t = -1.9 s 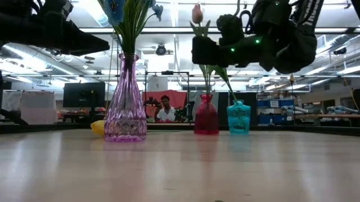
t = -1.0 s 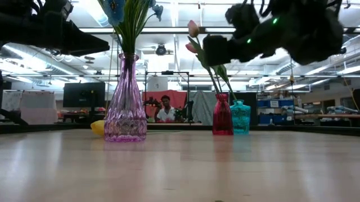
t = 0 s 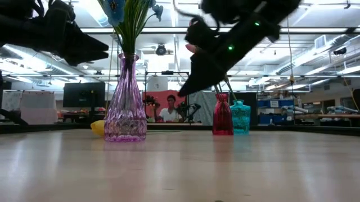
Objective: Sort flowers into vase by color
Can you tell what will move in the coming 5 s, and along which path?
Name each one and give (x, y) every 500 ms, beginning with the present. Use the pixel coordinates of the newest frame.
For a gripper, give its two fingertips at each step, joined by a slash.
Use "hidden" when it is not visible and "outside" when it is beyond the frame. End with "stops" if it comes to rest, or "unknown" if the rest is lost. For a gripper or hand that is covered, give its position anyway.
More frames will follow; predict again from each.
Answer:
yellow tulip: (127, 130) (127, 130) (127, 130) (127, 130) (126, 130) (124, 104) (122, 82) hidden (209, 0) (218, 8) (228, 48)
robot's left gripper: (108, 55)/(108, 48) (109, 50)/(109, 42) (109, 50)/(107, 43) (109, 48)/(107, 41) (109, 51)/(106, 45) stops
robot's right gripper: (179, 95)/(182, 93) (168, 105)/(167, 102) (161, 113)/(159, 109) (147, 123)/(145, 120) (147, 133)/(145, 131) (145, 124)/(145, 124) (131, 65)/(132, 65) (148, 1)/(148, 1) outside outside (231, 33)/(231, 33)

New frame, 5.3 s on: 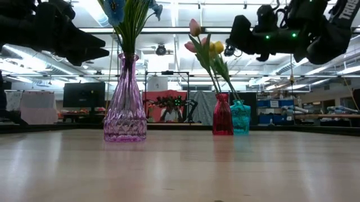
yellow tulip: (231, 84) (230, 86) (230, 86) (230, 86) (230, 78) (229, 54) (227, 39) (223, 53) (224, 67) (225, 71) (225, 72)
robot's right gripper: (226, 41)/(226, 41) (231, 58)/(234, 58) (230, 79)/(235, 80) (226, 87)/(231, 85) (226, 92)/(227, 91) (224, 58)/(224, 58) (222, 40)/(223, 40) (219, 58)/(219, 58) (222, 73)/(222, 73) (221, 84)/(224, 84) (219, 69)/(226, 71)

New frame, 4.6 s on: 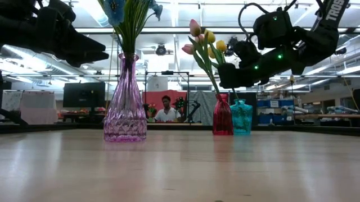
robot's left gripper: (108, 56)/(105, 49) (106, 51)/(102, 44) (100, 50)/(97, 44) (93, 50)/(90, 44) (94, 49)/(91, 43) (94, 48)/(91, 41) (94, 48)/(92, 41) (96, 48)/(95, 45) (95, 43)/(95, 38) stops
robot's right gripper: (220, 85)/(224, 85) (219, 69)/(226, 71) (233, 60)/(238, 64) (243, 56)/(247, 61) (252, 52)/(253, 61) (262, 34)/(264, 43) (282, 31)/(284, 40) (275, 46)/(276, 54) (279, 35)/(281, 44) stops

